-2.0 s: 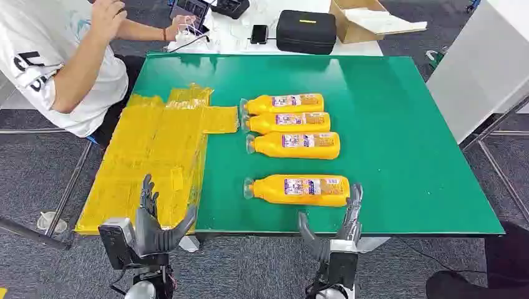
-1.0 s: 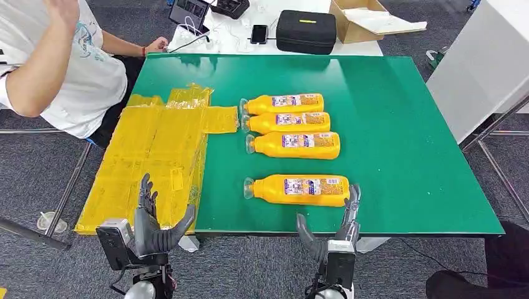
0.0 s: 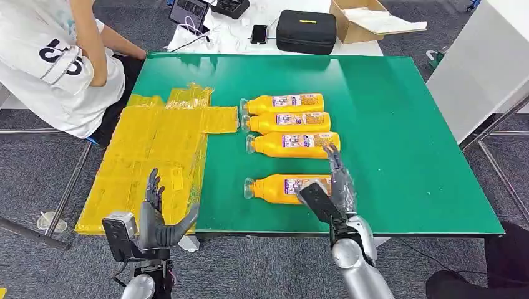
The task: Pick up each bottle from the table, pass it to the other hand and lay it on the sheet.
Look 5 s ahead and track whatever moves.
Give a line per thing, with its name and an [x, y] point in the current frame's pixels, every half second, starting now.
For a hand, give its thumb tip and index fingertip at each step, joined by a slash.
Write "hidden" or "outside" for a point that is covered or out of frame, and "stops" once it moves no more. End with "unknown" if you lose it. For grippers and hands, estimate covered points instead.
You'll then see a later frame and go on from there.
orange bottle: [298, 190] [298, 189] [298, 189] [298, 188] [298, 186] [288, 179] [277, 170] [261, 176] [246, 182] [231, 188] [212, 199]
orange bottle: [294, 145] [294, 145] [294, 145] [294, 145] [294, 145] [294, 145] [294, 145] [300, 160] [305, 175] [311, 190] [311, 190]
left robot hand: [198, 204]/[156, 168] [203, 201]/[164, 164] [205, 201]/[166, 165] [206, 202]/[168, 165] [207, 202]/[169, 166] [205, 204]/[168, 168] [204, 206]/[167, 171] [212, 207]/[177, 169] [219, 208]/[187, 167] [226, 209]/[197, 165] [222, 206]/[203, 152]
right robot hand: [299, 190]/[327, 146] [279, 210]/[284, 160] [296, 207]/[296, 160] [305, 206]/[301, 162] [307, 204]/[301, 166] [302, 201]/[299, 164] [296, 197]/[298, 162] [276, 203]/[283, 168] [256, 210]/[268, 174] [236, 216]/[253, 180] [221, 226]/[230, 188]
human hand on the left: outside outside outside outside [116, 47]/[121, 51] outside outside outside outside [263, 181]/[274, 177] [210, 92]/[216, 97]

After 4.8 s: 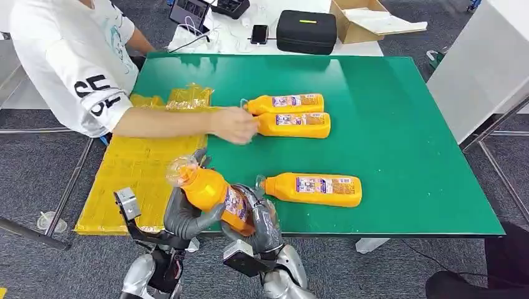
orange bottle: [215, 197] [208, 203] [206, 204] [205, 204] [203, 198] [164, 168] [115, 138] [110, 129] [132, 152] [141, 171] [146, 172]
left robot hand: [223, 206]/[203, 150] [220, 206]/[203, 155] [218, 207]/[207, 167] [218, 207]/[211, 176] [215, 198]/[208, 169] [178, 161]/[160, 139] [142, 144]/[128, 109] [143, 148]/[142, 109] [160, 169]/[165, 139] [165, 183]/[172, 157] [169, 189]/[175, 155]
right robot hand: [224, 225]/[233, 186] [217, 229]/[226, 191] [216, 230]/[224, 192] [215, 232]/[223, 192] [212, 235]/[227, 180] [227, 221]/[242, 161] [259, 217]/[274, 141] [275, 218]/[290, 131] [270, 218]/[276, 135] [263, 210]/[261, 143] [260, 207]/[256, 146]
human hand on the left: [253, 116]/[259, 122] [145, 55]/[151, 59] [128, 48]/[133, 53] [114, 43]/[119, 47] [116, 45]/[121, 50] [119, 49]/[124, 53] [118, 51]/[123, 55] [116, 52]/[121, 56] [115, 53]/[120, 57] [115, 55]/[120, 59] [119, 100]/[117, 108]
human hand on the right: outside outside outside [170, 4]/[177, 5] [173, 1]/[187, 20] [176, 14]/[182, 11] [176, 25]/[180, 14] [175, 24]/[183, 16] [169, 22]/[177, 11] [176, 17]/[184, 7] [157, 40]/[163, 39]

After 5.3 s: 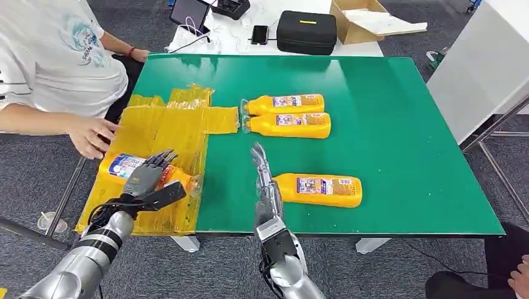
orange bottle: [149, 173] [149, 173] [150, 175] [156, 144] [161, 113] [164, 94] stops
orange bottle: [311, 190] [311, 190] [311, 190] [311, 190] [311, 190] [311, 190] [311, 187] [311, 180] [312, 178] [311, 174] [301, 153]
left robot hand: [171, 192]/[177, 154] [173, 195]/[177, 154] [184, 202]/[179, 152] [167, 193]/[144, 152] [151, 185]/[109, 152] [145, 183]/[92, 153] [154, 184]/[105, 152] [162, 184]/[117, 152] [167, 184]/[125, 152] [172, 183]/[132, 152] [190, 189]/[158, 151]
right robot hand: [259, 205]/[253, 149] [259, 203]/[253, 150] [257, 203]/[250, 152] [272, 201]/[273, 155] [287, 198]/[296, 159] [302, 198]/[318, 162] [307, 196]/[320, 160] [312, 195]/[319, 155] [317, 195]/[317, 156] [321, 192]/[318, 159] [309, 180]/[321, 146]
human hand on the left: [121, 127]/[115, 138] [130, 148]/[126, 166] [130, 152]/[121, 164] [131, 126]/[127, 126] [132, 100]/[134, 89] [129, 84]/[134, 69] [126, 81]/[130, 67] stops
human hand on the right: [145, 53]/[150, 58] [144, 54]/[150, 59] [144, 55]/[149, 59] [158, 44]/[162, 43] [172, 34]/[175, 27] [181, 28]/[183, 18] stops

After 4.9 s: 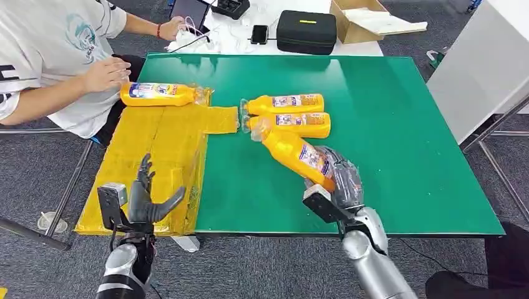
orange bottle: [298, 155] [294, 156] [257, 175] [218, 190] [214, 192] [209, 190] [201, 181] [180, 166] [148, 144] [131, 132] [139, 142]
orange bottle: [288, 125] [288, 125] [294, 144] [305, 184] stops
left robot hand: [184, 188]/[149, 154] [210, 196]/[191, 147] [225, 205]/[216, 148] [233, 204]/[225, 150] [229, 205]/[226, 155] [220, 199]/[223, 166] [215, 187]/[211, 158] [194, 167]/[186, 143] [163, 148]/[154, 122] [146, 149]/[145, 114] [159, 165]/[163, 129]
right robot hand: [308, 182]/[316, 148] [298, 185]/[319, 151] [265, 203]/[280, 167] [233, 216]/[239, 176] [230, 216]/[233, 177] [224, 218]/[231, 176] [217, 224]/[233, 173] [216, 222]/[232, 167] [241, 214]/[251, 153] [269, 206]/[282, 134] [273, 205]/[284, 135]
human hand on the left: [126, 80]/[131, 65] [173, 97]/[181, 85] [245, 142]/[257, 135] [253, 171]/[262, 173] [229, 124]/[229, 145] [133, 53]/[139, 57] [114, 47]/[121, 51] [107, 45]/[114, 49] stops
human hand on the right: [182, 30]/[184, 20] [176, 36]/[179, 26] [173, 40]/[177, 32] [172, 41]/[177, 31] [172, 41]/[177, 32] [173, 38]/[178, 31] [176, 34]/[182, 25] [177, 33]/[183, 22] [178, 33]/[184, 22] [176, 30]/[185, 18] [176, 26]/[186, 11]

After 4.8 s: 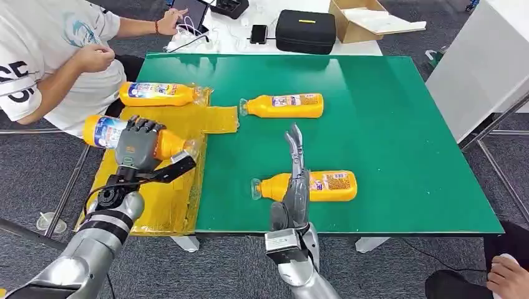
orange bottle: [138, 138] [141, 148] [144, 159] [146, 169] [147, 172] [147, 174] [150, 154] [153, 133] [156, 116] [158, 113] [159, 111]
left robot hand: [159, 162]/[162, 126] [160, 169]/[164, 135] [162, 176]/[166, 144] [164, 183]/[169, 154] [148, 165]/[148, 138] [131, 146]/[126, 123] [140, 157]/[122, 131] [149, 169]/[118, 138] [158, 177]/[117, 144] [164, 174]/[126, 140] [170, 173]/[134, 138]
right robot hand: [275, 205]/[287, 133] [271, 205]/[279, 137] [266, 206]/[270, 141] [261, 206]/[262, 145] [251, 204]/[257, 146] [241, 202]/[253, 147] [260, 199]/[269, 148] [279, 197]/[284, 149] [299, 195]/[300, 150] [324, 194]/[315, 151] [338, 195]/[324, 154]
human hand on the left: [107, 47]/[114, 52] [109, 48]/[115, 52] [111, 48]/[117, 53] [112, 49]/[118, 53] [112, 50]/[119, 54] [112, 51]/[119, 55] [124, 77]/[131, 75] [135, 103]/[142, 95] [143, 113]/[150, 103] [137, 65]/[144, 64] [132, 38]/[138, 42]
human hand on the right: [176, 25]/[187, 10] [176, 28]/[186, 13] [176, 31]/[185, 17] [176, 34]/[184, 21] [178, 33]/[185, 22] [179, 31]/[185, 23] [174, 37]/[180, 30] [169, 43]/[175, 37] [164, 45]/[170, 38] [162, 28]/[167, 19] [161, 22]/[166, 12]
second person's hand: [501, 257]/[493, 261] [507, 261]/[499, 267] [512, 265]/[505, 272] [518, 268]/[512, 278] outside outside outside outside outside outside outside

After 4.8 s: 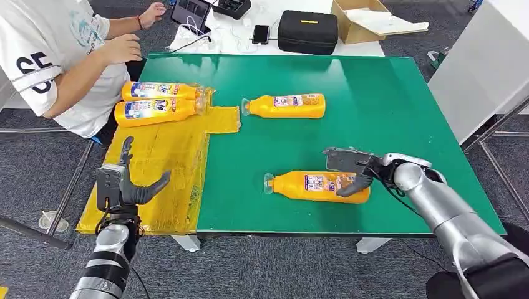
orange bottle: [319, 186] [315, 186] [311, 186] [305, 185] [291, 172] [297, 145] [283, 160] [250, 178] [224, 185] [211, 191] [208, 194]
orange bottle: [283, 105] [283, 105] [283, 105] [283, 105] [285, 105] [294, 148] [299, 180] stops
left robot hand: [169, 173]/[131, 137] [173, 174]/[137, 139] [177, 176]/[143, 141] [180, 178]/[147, 143] [184, 183]/[152, 148] [192, 187]/[165, 147] [204, 199]/[195, 147] [213, 208]/[215, 149] [218, 209]/[220, 150] [219, 209]/[220, 157] [219, 206]/[216, 166]
right robot hand: [339, 193]/[325, 151] [337, 199]/[323, 158] [335, 204]/[322, 164] [329, 208]/[320, 169] [316, 202]/[315, 161] [310, 180]/[326, 138] [288, 193]/[311, 154] [259, 210]/[277, 171] [238, 219]/[252, 177] [227, 226]/[240, 183] [223, 231]/[237, 188]
human hand on the left: [134, 36]/[140, 40] [130, 40]/[136, 44] [126, 45]/[131, 48] [167, 67]/[174, 64] [258, 107]/[269, 93] [271, 151]/[284, 137] [272, 154]/[284, 147] [220, 104]/[229, 104] [131, 51]/[139, 53] [97, 31]/[105, 35] [100, 34]/[107, 38]
human hand on the right: [160, 17]/[165, 7] [161, 28]/[166, 20] [162, 38]/[167, 32] [162, 45]/[167, 39] outside outside outside outside outside outside outside

